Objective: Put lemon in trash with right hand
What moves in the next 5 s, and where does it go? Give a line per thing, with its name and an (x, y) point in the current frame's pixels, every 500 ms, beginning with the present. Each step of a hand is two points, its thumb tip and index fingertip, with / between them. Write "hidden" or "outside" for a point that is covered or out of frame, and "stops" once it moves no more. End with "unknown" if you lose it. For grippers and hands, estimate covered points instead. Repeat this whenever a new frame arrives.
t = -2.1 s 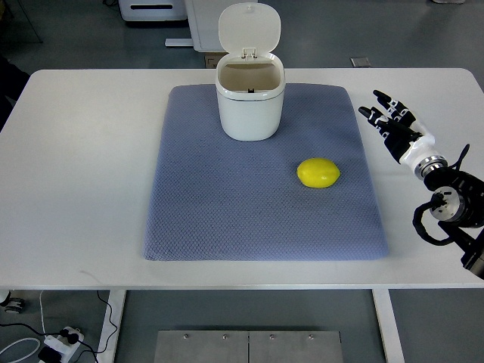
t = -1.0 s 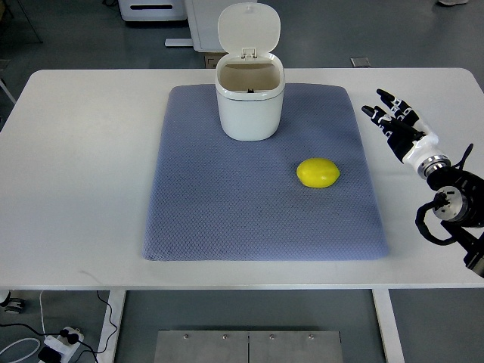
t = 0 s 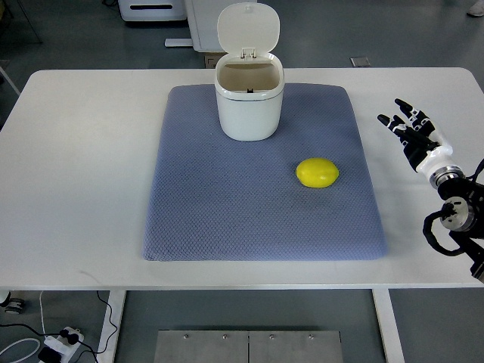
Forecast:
black and white robot hand: (379, 116)/(396, 100) (380, 114)/(396, 96) (380, 114)/(394, 91) (365, 131)/(374, 98) (342, 157)/(345, 119) (323, 168)/(322, 127) (314, 179)/(313, 138) (307, 189)/(306, 148) (307, 191)/(307, 150) (303, 194)/(301, 153) (304, 190)/(302, 156)

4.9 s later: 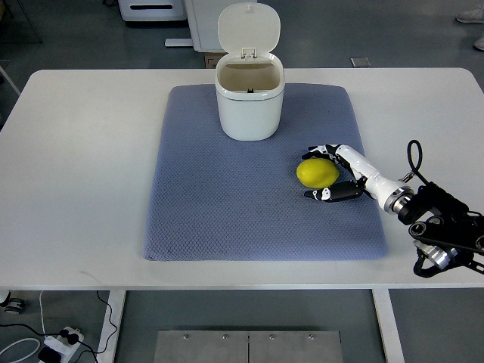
yellow lemon: (318, 172) (317, 170) (331, 154) (359, 123) (358, 93) (321, 66) (275, 54) (253, 51) hidden hidden hidden
black and white robot hand: (305, 194)/(302, 157) (303, 179)/(302, 154) (316, 163)/(315, 138) (344, 132)/(345, 106) (343, 102)/(344, 75) (305, 75)/(306, 48) (259, 64)/(260, 37) (236, 61)/(238, 35) (236, 72)/(237, 37) (240, 83)/(242, 39) (267, 86)/(271, 46)

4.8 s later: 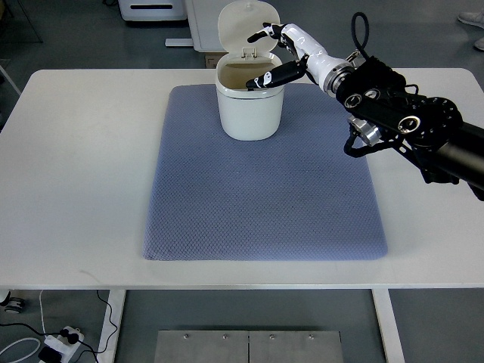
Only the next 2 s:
black and white robot hand: (247, 84)/(248, 40) (292, 89)/(297, 53) (336, 94)/(347, 65) (381, 99)/(396, 78) (381, 99)/(393, 88)

